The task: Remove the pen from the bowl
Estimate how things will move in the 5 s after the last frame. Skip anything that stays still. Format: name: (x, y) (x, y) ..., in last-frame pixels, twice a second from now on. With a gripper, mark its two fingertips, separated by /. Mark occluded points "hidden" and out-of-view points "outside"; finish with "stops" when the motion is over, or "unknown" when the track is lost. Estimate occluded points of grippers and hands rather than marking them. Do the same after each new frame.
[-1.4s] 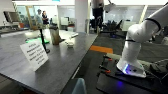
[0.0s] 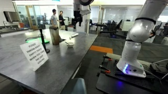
gripper: (80, 26)/(75, 29) (71, 29)/(68, 31) (71, 29)/(68, 31) (71, 29)/(68, 32) (72, 31)/(69, 33) (72, 33)/(69, 35) (72, 36)/(70, 38) (71, 39)/(70, 41) (71, 40)/(70, 43) (71, 42)/(70, 44) (71, 43)/(70, 45)

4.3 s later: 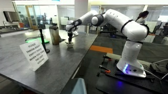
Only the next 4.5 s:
dark pen: (68, 44) (68, 44) (68, 44) (68, 44) (68, 43) (66, 41) (66, 41) (67, 43) (69, 48) (69, 51)
gripper: (71, 41)/(70, 44) (71, 43)/(70, 45) (71, 44)/(70, 45) (71, 45)/(70, 46) (70, 44)/(70, 44) (69, 42)/(69, 43) (68, 40)/(68, 40) (69, 43)/(69, 43) (71, 44)/(71, 45) (73, 45)/(73, 45)

